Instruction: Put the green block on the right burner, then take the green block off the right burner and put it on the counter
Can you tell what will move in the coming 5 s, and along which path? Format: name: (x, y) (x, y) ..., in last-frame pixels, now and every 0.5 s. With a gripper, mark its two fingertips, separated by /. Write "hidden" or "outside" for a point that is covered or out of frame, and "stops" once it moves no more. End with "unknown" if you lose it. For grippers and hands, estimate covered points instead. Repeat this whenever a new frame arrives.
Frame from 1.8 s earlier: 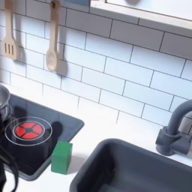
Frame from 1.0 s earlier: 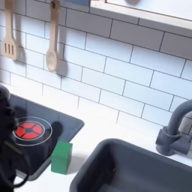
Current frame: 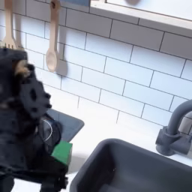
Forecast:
green block: (61, 157) (61, 157) (61, 157) (61, 157) (61, 157) (61, 157) (60, 157) (58, 158) (56, 148) (46, 138) (36, 134)
gripper: outside (33, 175)/(65, 181) (45, 166)/(74, 171) (50, 157)/(78, 163) (51, 157)/(77, 163) (46, 159)/(72, 165) (51, 158)/(65, 161) (51, 158)/(65, 161) (48, 148)/(62, 150) (40, 137)/(53, 138) (27, 133)/(40, 134)

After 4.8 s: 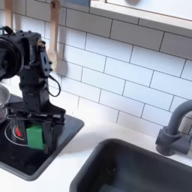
green block: (37, 134) (35, 135) (33, 136) (31, 137) stops
gripper: (31, 134)/(44, 136) (25, 132)/(38, 134) (24, 137)/(36, 139) (19, 140)/(41, 144) (17, 133)/(42, 137) (18, 119)/(44, 123) (16, 122)/(43, 126) (24, 135)/(52, 140) (17, 151)/(47, 159) (7, 166)/(39, 174) outside

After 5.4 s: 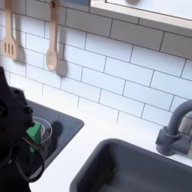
gripper: outside outside outside outside outside (6, 160)/(6, 160) (13, 136)/(13, 136) (14, 113)/(14, 113) (9, 94)/(9, 94) (8, 72)/(8, 72) (12, 50)/(12, 50)

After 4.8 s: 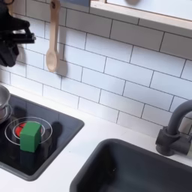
gripper: (12, 58)/(12, 58) (7, 38)/(7, 38) (6, 22)/(6, 22) (8, 20)/(8, 20) (11, 24)/(11, 24) (9, 22)/(9, 22) outside outside outside outside outside

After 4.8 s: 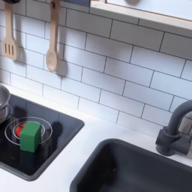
gripper: outside outside outside outside outside (30, 6)/(30, 6) (14, 38)/(14, 38) outside outside (11, 120)/(11, 120) (22, 127)/(22, 127)

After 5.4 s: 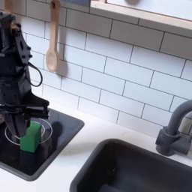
green block: (30, 137) (30, 137) (30, 137) (30, 137) (30, 137) (30, 137) (31, 137) (31, 137) (32, 137) (35, 139) (45, 143)
gripper: (22, 129)/(22, 129) (15, 130)/(27, 130) (8, 124)/(36, 125) (7, 125)/(35, 126) (9, 126)/(37, 127) (15, 128)/(42, 129) (21, 134)/(47, 135) (23, 137)/(47, 138) (26, 136)/(39, 137) (30, 137)/(43, 138) (39, 141)/(52, 142)

